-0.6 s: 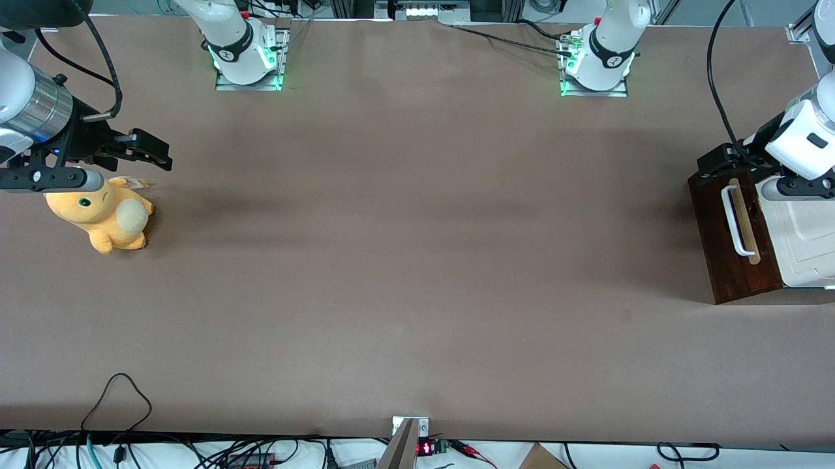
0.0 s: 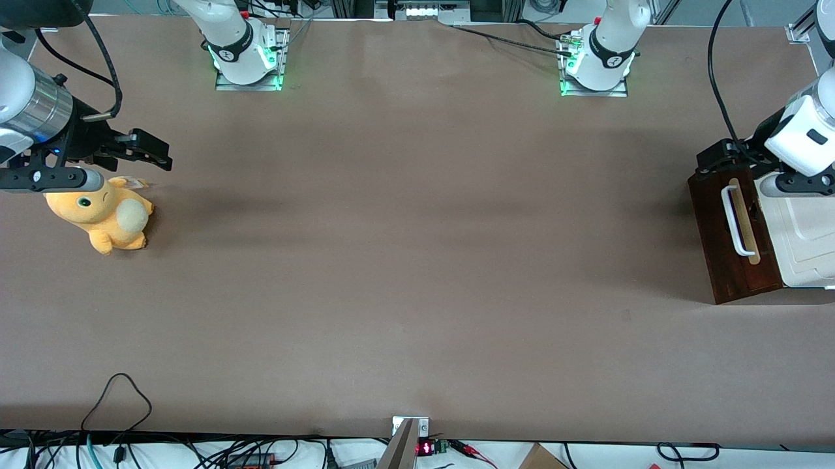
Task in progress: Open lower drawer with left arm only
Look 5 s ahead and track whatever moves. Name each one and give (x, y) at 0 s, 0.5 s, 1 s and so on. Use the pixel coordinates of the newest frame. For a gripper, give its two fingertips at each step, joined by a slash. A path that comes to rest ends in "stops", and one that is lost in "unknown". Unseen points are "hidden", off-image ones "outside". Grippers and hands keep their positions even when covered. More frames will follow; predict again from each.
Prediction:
gripper: (699, 175)/(751, 175) (693, 170)/(745, 170) (692, 168)/(743, 169) (701, 169)/(758, 169) (675, 182)/(726, 171) (677, 194)/(717, 183) (704, 215)/(742, 207) (705, 211)/(738, 203) (713, 209)/(743, 201) (722, 210)/(749, 202) (726, 209)/(746, 203)

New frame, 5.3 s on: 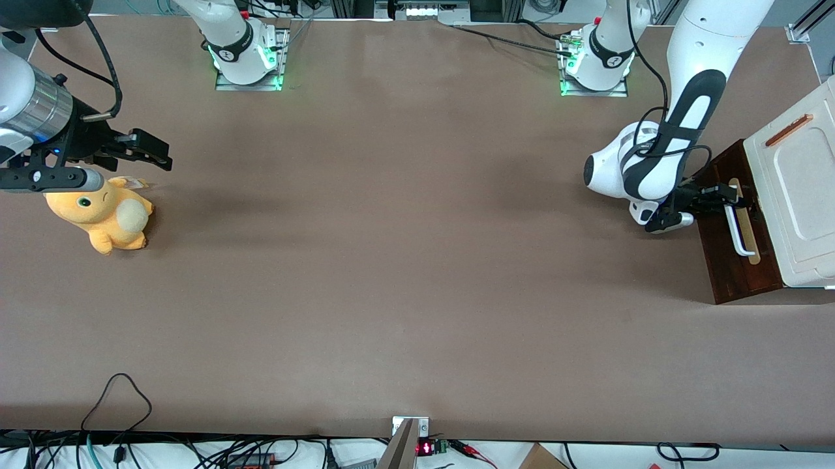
dark wooden drawer with white handle: (753, 219) (753, 219) (753, 219) (745, 220) (735, 220) (729, 221) stops
gripper: (727, 209)/(746, 204) (735, 208)/(742, 205) (736, 208)/(742, 206) (731, 209)/(737, 207) (700, 212)/(706, 210) (696, 212)/(702, 210) (684, 216)/(693, 213) (654, 220)/(684, 211) (638, 219)/(682, 212) (655, 193)/(708, 187) (691, 175)/(744, 174)

